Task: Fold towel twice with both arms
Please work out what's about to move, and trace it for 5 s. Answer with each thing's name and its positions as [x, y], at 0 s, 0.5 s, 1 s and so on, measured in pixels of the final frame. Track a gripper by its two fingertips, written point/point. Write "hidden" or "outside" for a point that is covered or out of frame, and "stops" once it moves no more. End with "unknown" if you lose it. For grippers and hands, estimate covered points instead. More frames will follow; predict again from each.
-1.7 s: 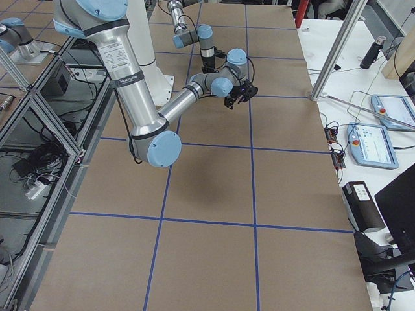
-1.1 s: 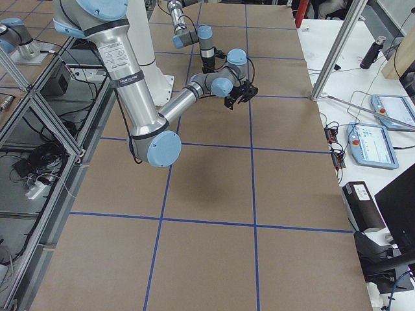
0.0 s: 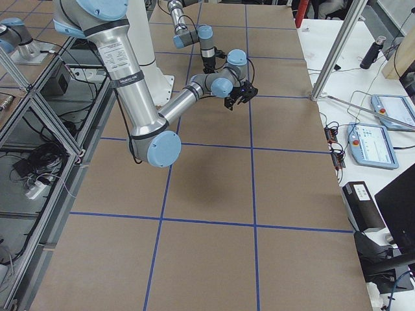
robot's left gripper: [213, 85]/[213, 85] [213, 82]/[213, 82] [211, 77]/[211, 77] [225, 80]/[225, 80] [243, 79]/[243, 79] [247, 80]/[247, 80] [248, 81]/[248, 82] [250, 84]/[250, 84] [252, 85]/[252, 85] [254, 87]/[254, 87] [254, 87]/[256, 88]

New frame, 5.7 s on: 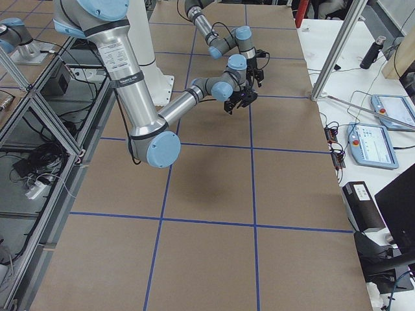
robot's left gripper: [252, 85]/[260, 86] [253, 83]/[261, 84] [249, 84]/[257, 85] [248, 83]/[255, 85] [252, 81]/[260, 82] [253, 84]/[261, 85] [253, 88]/[261, 89] [254, 89]/[262, 91] [257, 87]/[265, 89] [256, 78]/[265, 78] [253, 65]/[261, 65]
robot's right gripper: [243, 104]/[231, 113] [246, 97]/[234, 106] [247, 95]/[234, 103] [246, 94]/[234, 103] [246, 94]/[234, 103] [246, 95]/[234, 103] [247, 97]/[234, 105] [246, 99]/[234, 107] [247, 98]/[234, 106] [244, 91]/[232, 100] [242, 85]/[231, 94]

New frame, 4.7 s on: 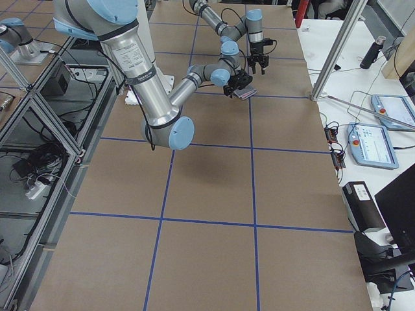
robot's left gripper: [254, 72]/[263, 73] [252, 64]/[260, 64] stops

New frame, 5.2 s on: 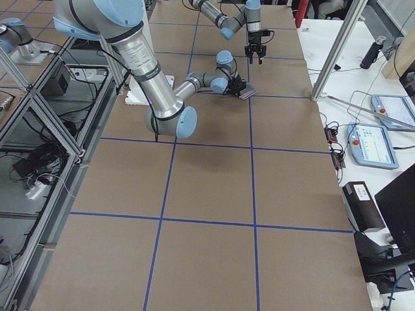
robot's left gripper: [252, 64]/[260, 64] [251, 64]/[260, 64] [251, 64]/[260, 64] [251, 64]/[260, 65] [251, 64]/[260, 65] [252, 64]/[260, 64] [251, 65]/[260, 65] [247, 73]/[255, 74] [247, 83]/[247, 83] stops
robot's right gripper: [239, 95]/[239, 95] [241, 94]/[241, 94] [243, 94]/[243, 94] [247, 95]/[247, 95] [251, 96]/[251, 96] [254, 97]/[254, 97] [262, 92]/[255, 97] [267, 89]/[254, 97] [272, 90]/[259, 98] stops

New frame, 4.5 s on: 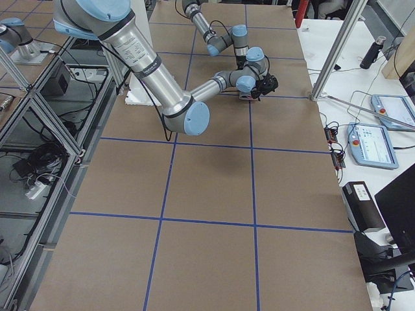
robot's left gripper: [245, 85]/[245, 85] [246, 84]/[246, 84] [248, 84]/[248, 84] [245, 88]/[245, 88] [244, 88]/[244, 88] [247, 87]/[247, 87] [248, 87]/[248, 87] [255, 71]/[261, 71] [254, 45]/[261, 47] [251, 24]/[253, 28] [247, 9]/[246, 15]
robot's right gripper: [273, 91]/[260, 100] [273, 91]/[260, 99] [274, 91]/[261, 100] [275, 92]/[261, 100] [275, 92]/[262, 101] [276, 92]/[262, 101] [277, 93]/[263, 102] [280, 101]/[267, 111] [276, 109]/[266, 122] [269, 136]/[267, 152] [254, 169]/[255, 188]

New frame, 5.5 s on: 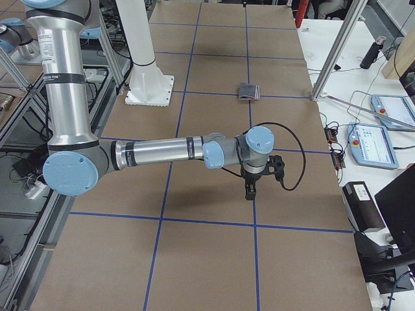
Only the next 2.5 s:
robot's right gripper: [246, 176]/[247, 197] [238, 180]/[239, 200] [233, 182]/[234, 203] [232, 185]/[234, 206] [234, 190]/[236, 211] [234, 189]/[236, 210]

